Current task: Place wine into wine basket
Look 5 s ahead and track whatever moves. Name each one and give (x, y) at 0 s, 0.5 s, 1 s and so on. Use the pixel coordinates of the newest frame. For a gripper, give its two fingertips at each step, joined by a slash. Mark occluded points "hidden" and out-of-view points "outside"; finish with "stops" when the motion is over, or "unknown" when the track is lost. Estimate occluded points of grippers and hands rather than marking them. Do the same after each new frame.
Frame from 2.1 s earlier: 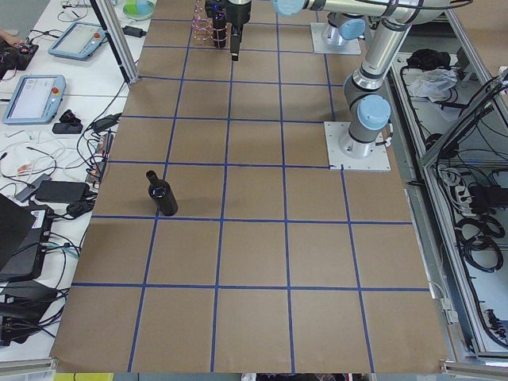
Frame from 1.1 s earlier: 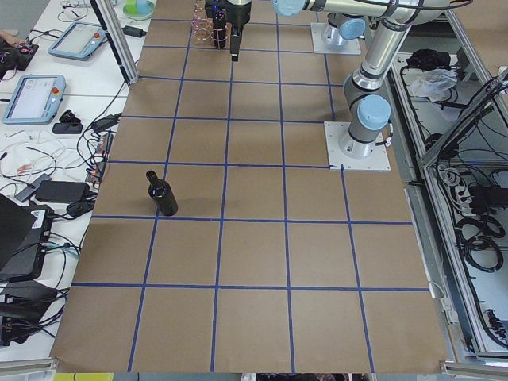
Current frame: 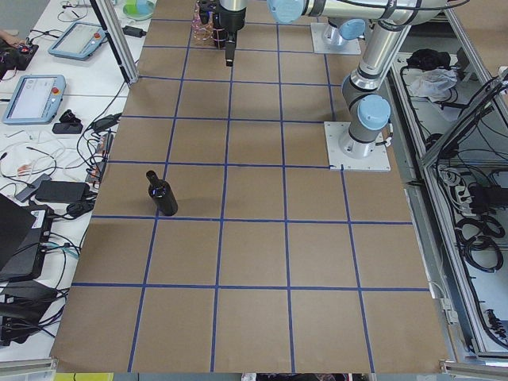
dark wine bottle: (163, 195) (163, 195) (163, 195) (163, 195) (163, 195) (163, 195) (163, 195) (163, 195) (163, 195) (164, 191) (167, 175)
robot's left gripper: (229, 66)/(231, 49) (219, 78)/(219, 59) (193, 108)/(195, 88) (177, 153)/(180, 130) (165, 178)/(169, 155) (155, 187)/(159, 163) (150, 189)/(154, 165) (151, 190)/(154, 167) (150, 189)/(153, 172) (150, 186)/(152, 177) (152, 179)/(154, 171)

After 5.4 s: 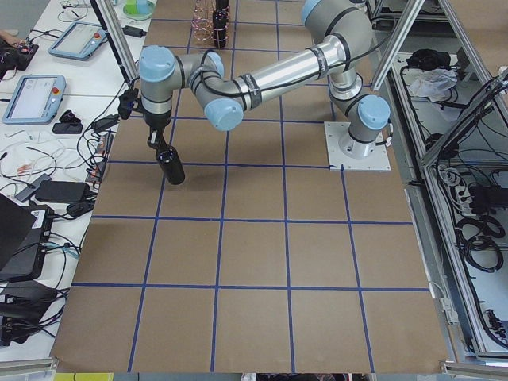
dark wine bottle: (170, 163) (192, 123) (210, 94) (219, 89) (227, 84) (234, 80) stops
robot's left gripper: (157, 147)/(159, 139) (181, 102)/(183, 95) (206, 71)/(206, 64) (219, 59)/(220, 53) (226, 59)/(226, 54) (228, 65)/(229, 60) (228, 66)/(229, 60) (228, 66)/(229, 61) (228, 66)/(229, 56) (229, 56)/(230, 42) (224, 43)/(223, 27)

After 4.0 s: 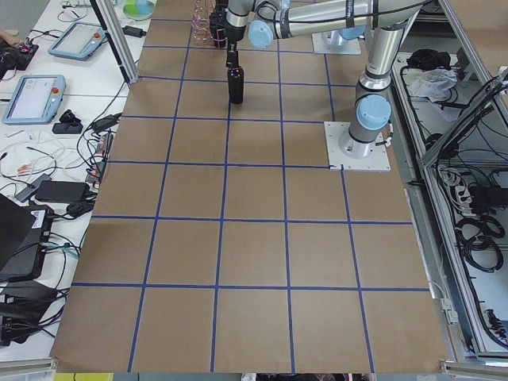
dark wine bottle: (236, 82) (236, 82) (236, 82) (236, 82) (236, 82) (236, 82) (236, 82) (236, 82) (236, 82) (235, 78) (234, 71)
robot's left gripper: (228, 66)/(229, 57) (229, 58)/(230, 44) (225, 43)/(224, 27) (221, 56)/(220, 40) (227, 72)/(225, 55) (233, 75)/(231, 58) (233, 76)/(232, 59) stops
robot's right gripper: outside outside outside outside (223, 21)/(227, 12) (218, 47)/(221, 38) (226, 64)/(222, 52) (234, 67)/(229, 56) (235, 65)/(232, 58) (235, 64)/(233, 60) (233, 50)/(231, 46)

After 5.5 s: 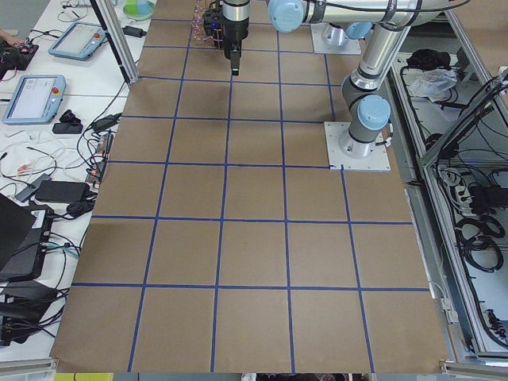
dark wine bottle: (230, 40) (225, 22) (221, 11) (221, 14) (221, 18) stops
robot's left gripper: (236, 75)/(236, 58) (239, 63)/(239, 47) (241, 58)/(242, 42) stops
robot's right gripper: (227, 10)/(226, 6) outside outside outside outside outside outside outside outside outside outside

